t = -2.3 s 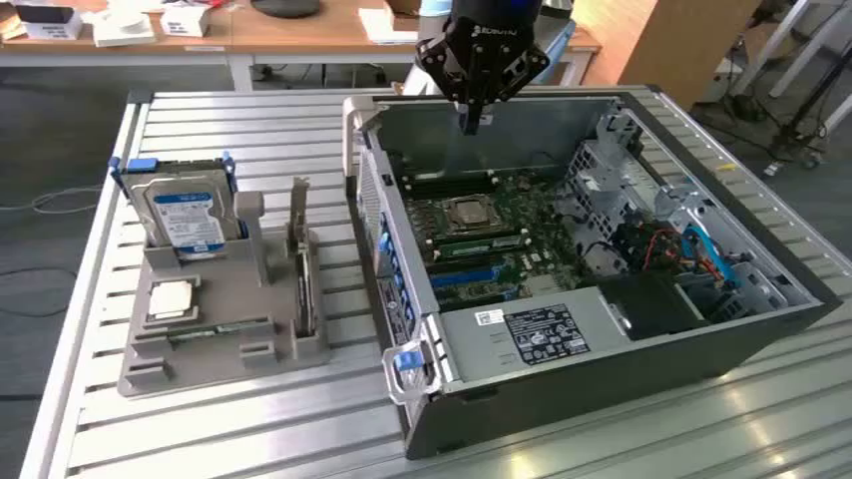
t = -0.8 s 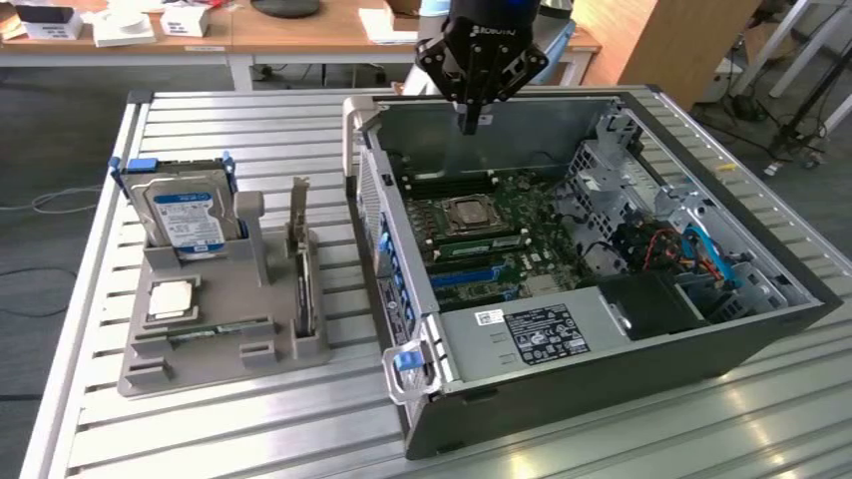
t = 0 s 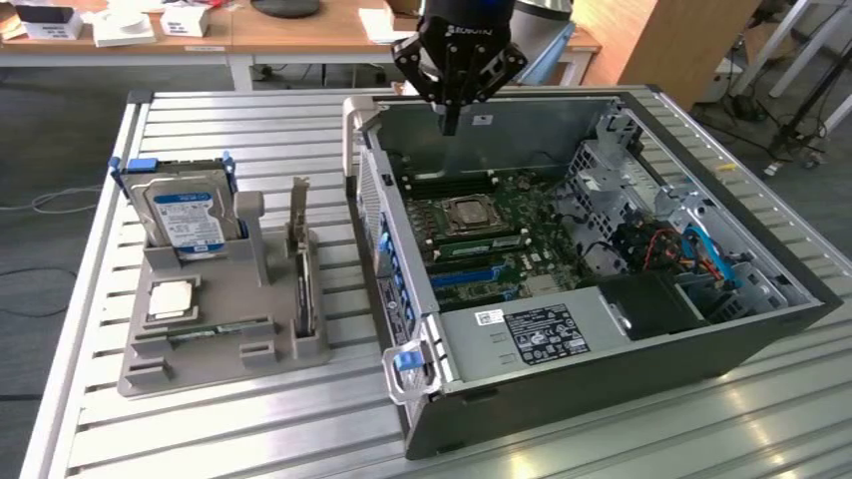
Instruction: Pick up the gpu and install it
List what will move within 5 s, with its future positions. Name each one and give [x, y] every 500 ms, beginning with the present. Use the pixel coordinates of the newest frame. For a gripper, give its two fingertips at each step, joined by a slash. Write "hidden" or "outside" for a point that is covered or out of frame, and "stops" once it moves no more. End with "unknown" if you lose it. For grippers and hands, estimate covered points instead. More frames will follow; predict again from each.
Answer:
gripper: [446, 129]/[446, 129] [433, 130]/[432, 130] [418, 130]/[418, 130] [405, 131]/[405, 131] [391, 132]/[391, 132] [376, 133]/[376, 133] [361, 134]/[360, 134] [346, 135]/[346, 135] [331, 136]/[330, 136] [317, 137]/[317, 137] [312, 137]/[311, 137]

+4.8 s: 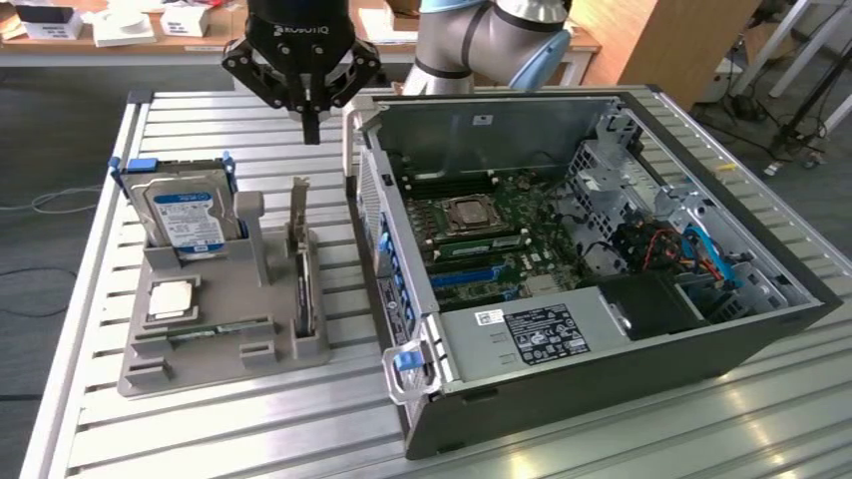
gripper: [312, 137]/[312, 137] [312, 137]/[311, 137] [312, 140]/[311, 140] [312, 148]/[312, 148] [313, 156]/[312, 156] [314, 163]/[313, 163] [314, 168]/[314, 168] [314, 168]/[314, 168] [314, 168]/[314, 168] [317, 168]/[311, 168] [327, 167]/[300, 168]

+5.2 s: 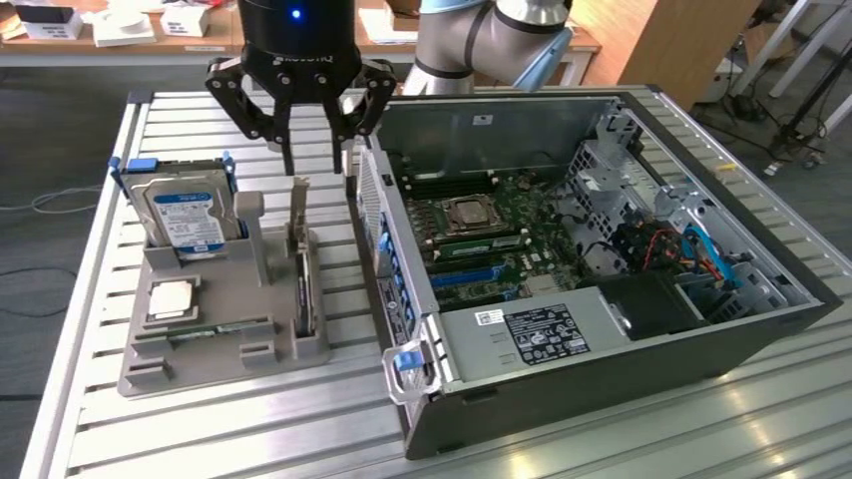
gripper: [331, 167]/[296, 168] [335, 167]/[292, 168] [335, 174]/[293, 175] [335, 179]/[293, 181] [328, 180]/[287, 182] [327, 180]/[285, 182] [327, 183]/[285, 185] [327, 187]/[286, 189] [327, 191]/[287, 193] stops

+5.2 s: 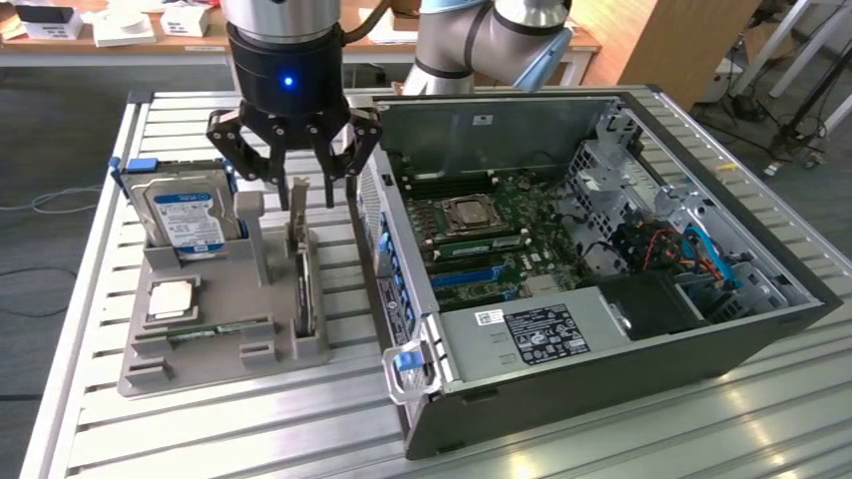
gripper: [328, 199]/[288, 201] [328, 203]/[289, 205] [328, 206]/[289, 208] [328, 211]/[290, 214] [329, 215]/[290, 218] [328, 216]/[290, 218] [324, 217]/[286, 219] [322, 218]/[284, 220] [322, 221]/[284, 223] [322, 226]/[284, 229] [322, 231]/[285, 233]

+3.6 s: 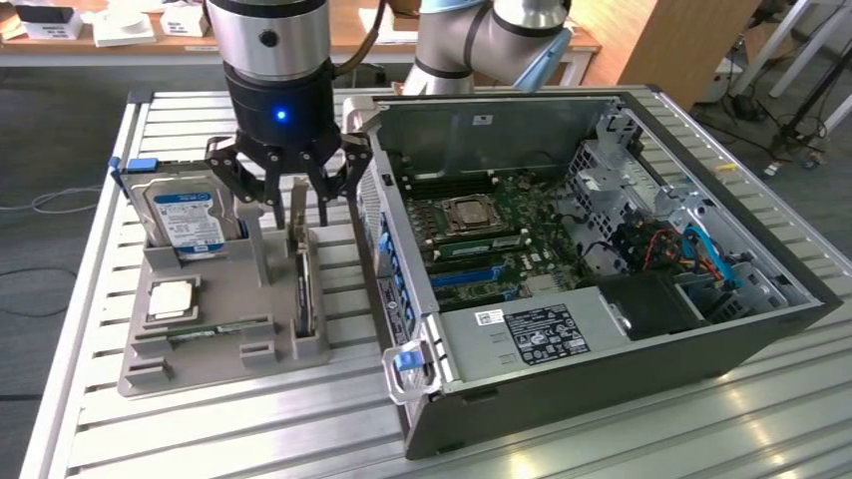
gripper: [322, 218]/[284, 220] [322, 222]/[284, 225] [322, 227]/[284, 230] [322, 232]/[285, 234] [322, 235]/[285, 238] [322, 239]/[285, 241] [322, 242]/[286, 245] [322, 246]/[286, 248] [322, 249]/[286, 251] stops

